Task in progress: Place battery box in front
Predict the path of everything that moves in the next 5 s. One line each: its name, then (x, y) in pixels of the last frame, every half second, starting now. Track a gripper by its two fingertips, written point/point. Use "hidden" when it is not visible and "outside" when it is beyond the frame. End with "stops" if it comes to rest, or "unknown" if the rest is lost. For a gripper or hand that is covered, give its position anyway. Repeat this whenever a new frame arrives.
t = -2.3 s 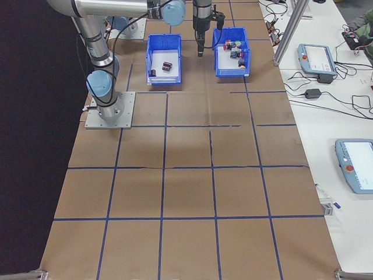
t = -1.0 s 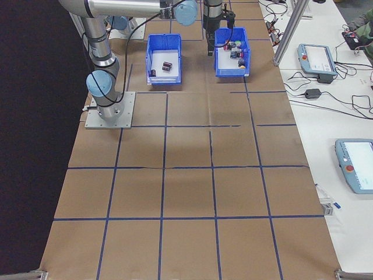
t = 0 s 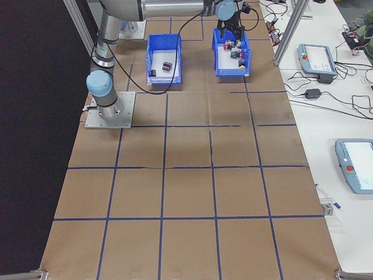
blue bin with dark batteries: (164, 59) (164, 59) (164, 59) (164, 59) (164, 59) (165, 58) (168, 54) (177, 49) (192, 42) (210, 41) (229, 46)
blue bin with colored buttons: (231, 52) (231, 52) (231, 52) (231, 52) (231, 52) (232, 51) (233, 50) (233, 58) (231, 77) (223, 88) (209, 92)
left gripper: outside outside (140, 33)/(157, 34) (142, 40)/(156, 40) (144, 48)/(156, 48) (146, 52)/(156, 52) (150, 47)/(155, 47) (158, 42)/(162, 41) (174, 34)/(177, 34) (192, 34)/(195, 33) (210, 40)/(214, 39)
right gripper: (222, 37)/(238, 41) (216, 34)/(232, 37) (210, 32)/(226, 32) (210, 37)/(224, 36) (211, 43)/(222, 42) (212, 46)/(221, 45) (215, 41)/(220, 41) (215, 46)/(218, 46) (212, 62)/(216, 63) (203, 74)/(207, 74) (188, 80)/(191, 80)

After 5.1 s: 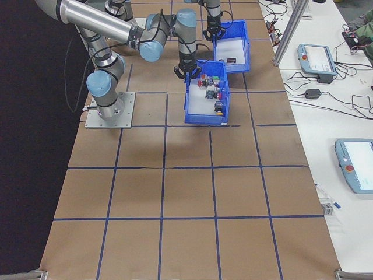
blue bin with dark batteries: (231, 47) (232, 50) (232, 53) (233, 56) stops
blue bin with colored buttons: (207, 93) (205, 94) (203, 95) (201, 96) (194, 85) (187, 74) (181, 66) (179, 64) stops
left gripper: (213, 41)/(216, 40) (213, 39)/(220, 38) (214, 37)/(224, 36) (214, 34)/(228, 34) outside outside outside outside outside outside outside
right gripper: (186, 81)/(189, 81) (184, 82)/(188, 82) (182, 82)/(186, 83) (181, 83)/(184, 83) (174, 73)/(178, 73) (168, 63)/(171, 63) (162, 55)/(166, 55) (160, 55)/(166, 55) (162, 51)/(172, 51) (167, 45)/(182, 45) (179, 44)/(191, 46)

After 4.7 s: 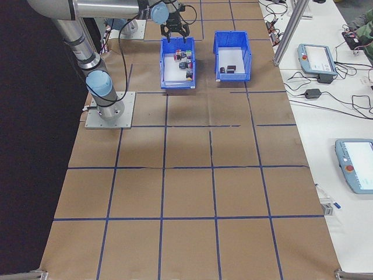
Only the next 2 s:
right gripper: (169, 43)/(185, 43) (183, 44)/(193, 47) (197, 46)/(202, 51) (207, 47)/(207, 55) (204, 48)/(204, 56)

